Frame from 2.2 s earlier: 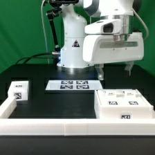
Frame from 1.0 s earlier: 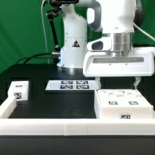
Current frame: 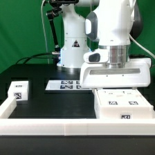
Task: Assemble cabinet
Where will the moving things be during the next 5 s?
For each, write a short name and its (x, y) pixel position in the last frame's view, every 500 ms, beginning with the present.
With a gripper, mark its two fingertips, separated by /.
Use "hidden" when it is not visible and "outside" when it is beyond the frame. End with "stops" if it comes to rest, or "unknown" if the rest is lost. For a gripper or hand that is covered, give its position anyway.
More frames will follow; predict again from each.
white cabinet body with doors: (123, 106) (123, 106) (123, 105) (122, 103) (121, 98) (122, 95) (122, 94) (123, 94) (124, 95) (125, 96) (125, 96)
gripper: (100, 102)/(127, 101) (108, 104)/(126, 103) (113, 104)/(115, 104) (114, 103)/(114, 103) (111, 85)/(111, 85) (116, 71)/(116, 71) (116, 70)/(117, 70) (118, 64)/(118, 64) (121, 62)/(121, 62) (116, 63)/(125, 63) (82, 76)/(108, 76)

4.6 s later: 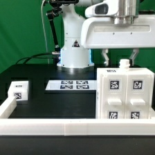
white cabinet top block: (18, 91) (18, 91) (18, 91) (18, 91) (18, 91) (18, 91) (18, 91) (19, 91) (19, 91) (24, 88) (44, 72)
gripper: (111, 66)/(127, 65) (73, 77)/(99, 76) (41, 78)/(68, 76) (34, 82)/(61, 80) (9, 80)/(34, 79) (4, 82)/(30, 81) (4, 85)/(30, 84) (8, 91)/(33, 89) (10, 90)/(28, 89) (11, 90)/(28, 89) (29, 73)/(47, 72)

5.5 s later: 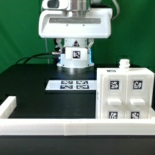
white cabinet top block: (77, 54) (81, 53) (89, 44) (101, 38) (107, 40) (126, 52) (130, 54) (128, 54) (128, 56) (127, 59) (127, 61)
gripper: (63, 54)/(82, 54) (70, 52)/(90, 52) (76, 44)/(97, 44) (87, 37)/(110, 37) (90, 41)/(112, 41) (109, 51)/(130, 50) (113, 55)/(135, 54) (112, 55)/(133, 54) (112, 58)/(134, 57) (111, 59)/(133, 58) (111, 61)/(133, 60)

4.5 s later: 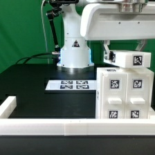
white cabinet top block: (127, 59) (127, 61) (127, 61) (126, 61) (123, 60) (124, 60) (125, 60) (125, 60) (127, 60) (129, 60) (124, 61)
gripper: (111, 59)/(133, 58) (111, 61)/(133, 60) (111, 61)/(133, 60) (111, 61)/(133, 60) (111, 60)/(136, 61) (115, 59)/(138, 61) (120, 59)/(140, 62) (121, 59)/(136, 63) (127, 59)/(136, 63) (130, 59)/(134, 63) (130, 49)/(135, 53)

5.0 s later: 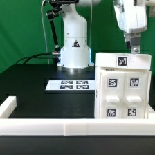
gripper: (130, 49)/(135, 53) (126, 50)/(141, 54) (121, 51)/(153, 51) (118, 52)/(154, 51) (119, 51)/(152, 48) (119, 54)/(141, 50) (119, 58)/(132, 54) (118, 62)/(123, 57) (117, 61)/(123, 58) (111, 61)/(128, 59) (109, 61)/(132, 59)

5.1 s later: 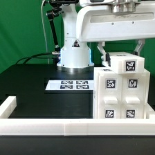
white cabinet body with doors: (121, 95) (121, 95) (123, 94) stops
white cabinet top block: (124, 62) (121, 62) (122, 62) (124, 62) (125, 62) (125, 62) (124, 63) stops
gripper: (109, 61)/(132, 59) (109, 60)/(133, 60) (114, 60)/(135, 60) (118, 59)/(133, 60) (123, 59)/(130, 61) (128, 59)/(127, 62) (130, 53)/(130, 56) (131, 49)/(133, 50) (122, 51)/(147, 48) (119, 50)/(154, 47) (118, 53)/(154, 50)

